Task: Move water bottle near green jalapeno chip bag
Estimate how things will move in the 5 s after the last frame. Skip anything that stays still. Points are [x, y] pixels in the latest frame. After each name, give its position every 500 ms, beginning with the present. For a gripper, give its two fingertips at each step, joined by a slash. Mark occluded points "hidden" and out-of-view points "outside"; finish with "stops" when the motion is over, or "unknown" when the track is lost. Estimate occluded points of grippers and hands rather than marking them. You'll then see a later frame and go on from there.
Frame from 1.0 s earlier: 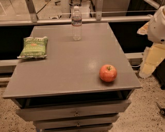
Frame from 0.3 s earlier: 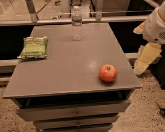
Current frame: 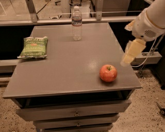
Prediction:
clear plastic water bottle: [77, 24] [77, 24] [77, 24] [77, 24] [77, 24] [77, 24] [77, 24] [76, 24] [75, 24] [74, 22] [72, 22]
robot gripper with yellow fingers: [123, 64]/[125, 28] [110, 53]/[118, 21] [109, 51]/[118, 20] [96, 46]/[109, 18] [84, 39]/[100, 16] [76, 35]/[92, 14] [71, 31]/[87, 14] [68, 29]/[80, 15] [68, 26]/[75, 17] [68, 23]/[75, 15] [65, 24]/[72, 16]

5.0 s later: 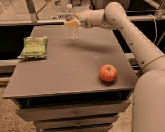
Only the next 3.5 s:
clear plastic water bottle: [72, 22] [60, 24] [49, 26] [46, 28] [43, 30] [44, 31] stops
robot gripper with yellow fingers: [65, 24]/[72, 16] [53, 26]/[60, 17] [42, 28]/[49, 19] [38, 30]/[46, 21] [34, 31]/[43, 22] [34, 35]/[46, 21] [37, 38]/[48, 20] [48, 34]/[58, 13]

